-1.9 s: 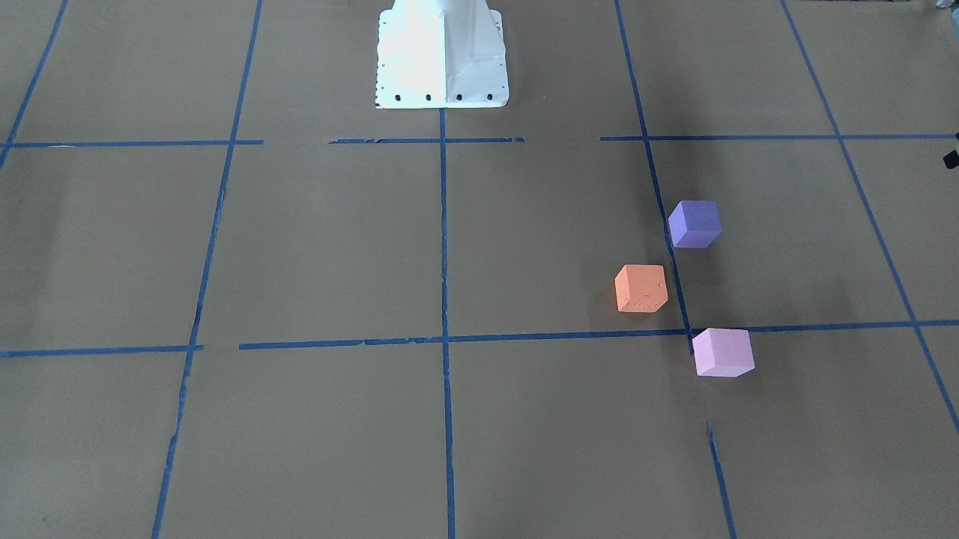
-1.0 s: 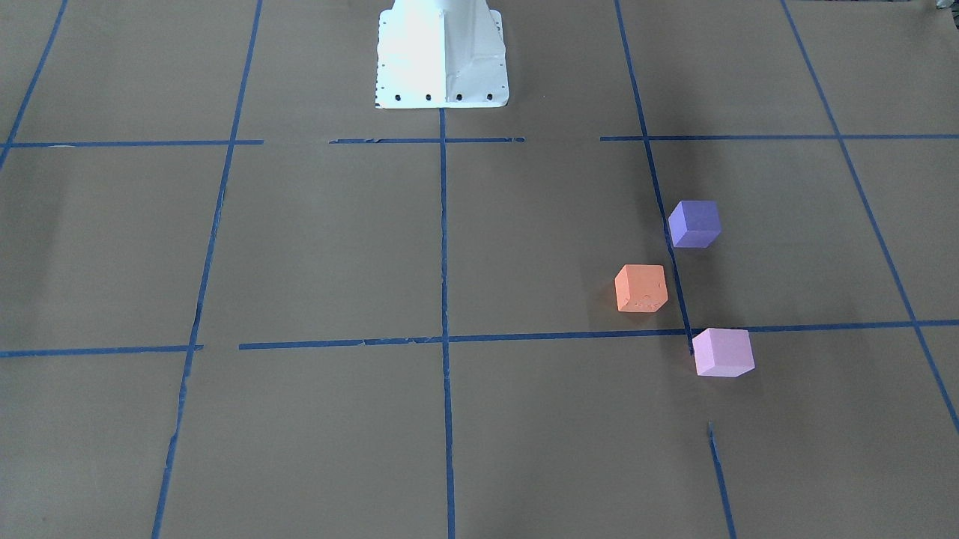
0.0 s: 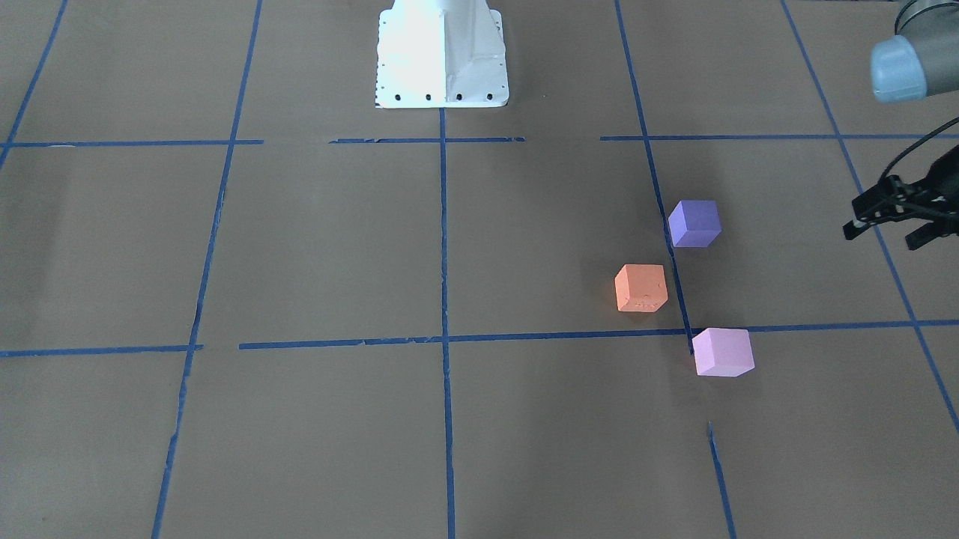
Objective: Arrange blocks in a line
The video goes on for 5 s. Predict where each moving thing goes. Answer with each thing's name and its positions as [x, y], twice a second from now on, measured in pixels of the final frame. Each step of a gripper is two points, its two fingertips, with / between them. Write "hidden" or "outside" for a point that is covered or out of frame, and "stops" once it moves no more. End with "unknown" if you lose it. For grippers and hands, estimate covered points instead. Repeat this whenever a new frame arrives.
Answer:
orange block: [641, 287] [641, 287] [641, 287] [641, 287] [641, 287] [641, 287] [641, 287] [641, 287] [678, 283] [718, 279] [747, 277]
robot's left gripper: [890, 248]/[833, 237] [752, 263]/[698, 249] [674, 269]/[624, 256] [676, 281]/[625, 274] [671, 283]/[621, 280] [667, 286]/[617, 284] [659, 287]/[616, 287] [652, 288]/[620, 287] [691, 281]/[658, 282] [775, 261]/[741, 261] [760, 272]/[727, 271]

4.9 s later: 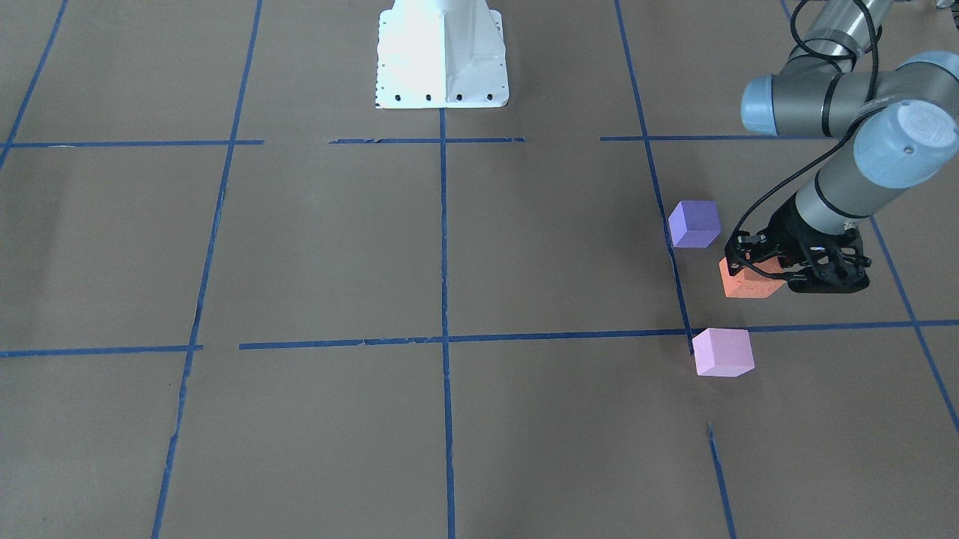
orange block: [749, 275] [740, 280] [731, 285] [725, 287] [719, 286] [713, 284] stops
robot's left gripper: [765, 270]/[732, 269] [748, 276]/[716, 275] [739, 285]/[708, 284] [736, 287]/[705, 286] [726, 285]/[696, 283] [719, 283]/[689, 281] [719, 283]/[689, 281] [724, 283]/[686, 280] stops

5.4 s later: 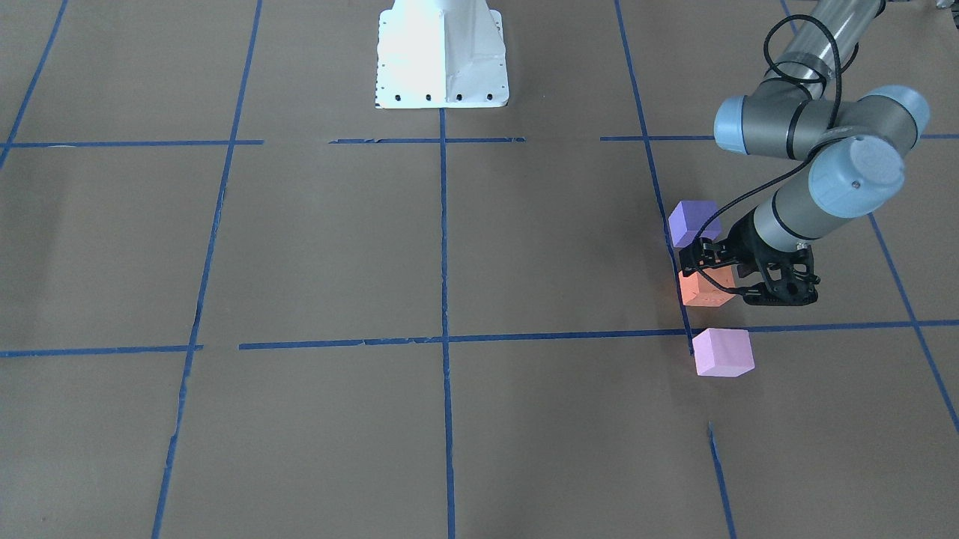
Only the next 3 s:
robot's left gripper: [733, 273]/[683, 271] [785, 262]/[731, 260] [921, 251]/[863, 246] outside/[940, 235] outside outside outside

